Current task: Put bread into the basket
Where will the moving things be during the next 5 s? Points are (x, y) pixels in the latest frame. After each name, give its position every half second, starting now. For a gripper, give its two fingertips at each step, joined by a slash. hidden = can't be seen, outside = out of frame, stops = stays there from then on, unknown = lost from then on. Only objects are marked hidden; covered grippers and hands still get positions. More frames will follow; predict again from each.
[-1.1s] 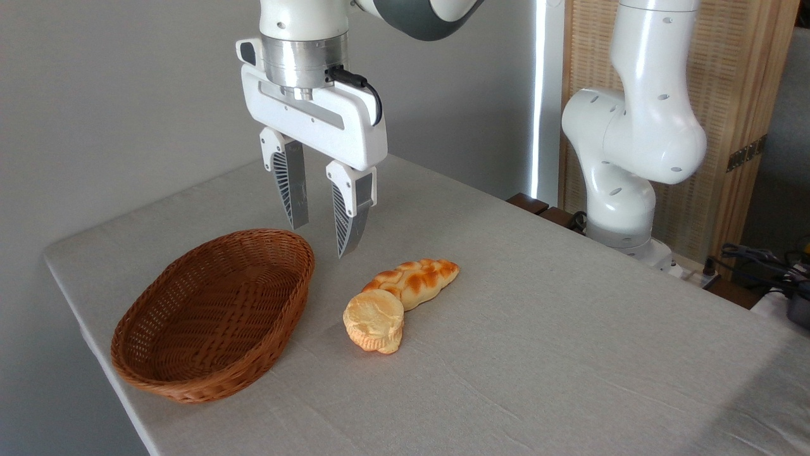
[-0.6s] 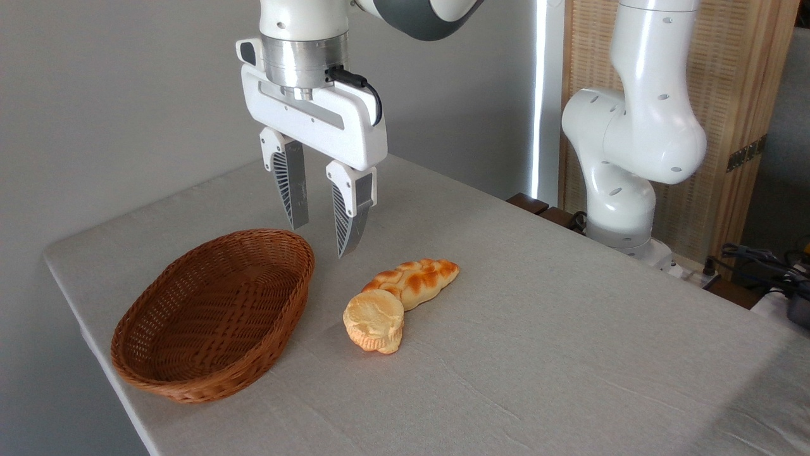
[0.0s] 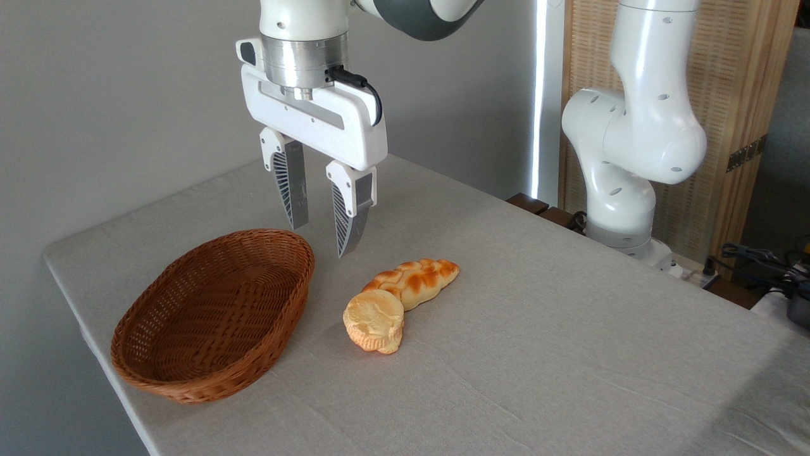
round muffin-shaped bread: (373, 320) (373, 320) (373, 320) (373, 320) (373, 320) (373, 320) (373, 320) (373, 321) (370, 323) (369, 325) (345, 311)
robot gripper: (300, 228)/(344, 256) (300, 228)/(344, 256) (300, 228)/(344, 256) (300, 228)/(344, 256) (302, 228)/(346, 257) (328, 234)/(370, 262) (350, 265)/(390, 294) (356, 294)/(397, 325) (351, 310)/(393, 341) (351, 315)/(384, 343) (329, 298)/(355, 323)

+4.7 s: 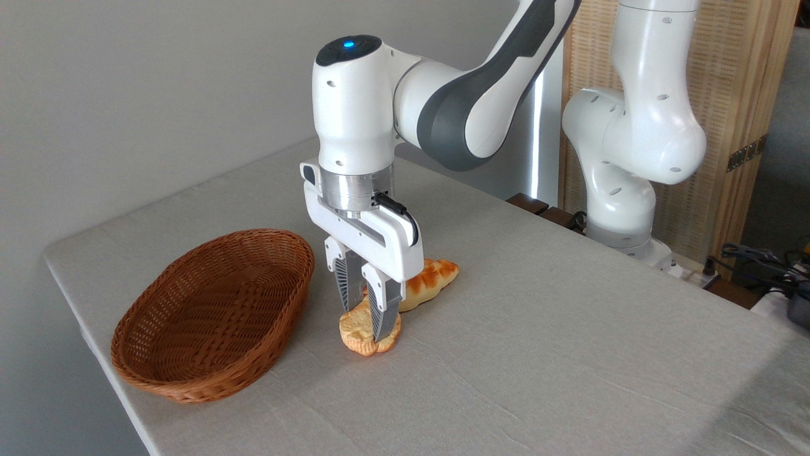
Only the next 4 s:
round muffin-shaped bread: (370, 326) (328, 302) (270, 266) (230, 269) (226, 264) (239, 275) stops
robot gripper: (353, 314)/(381, 341) (313, 288)/(338, 312) (256, 251)/(278, 273) (215, 254)/(240, 277) (212, 250)/(236, 274) (216, 255)/(247, 281) (251, 242)/(286, 270) (294, 224)/(331, 253) (328, 209)/(367, 239)

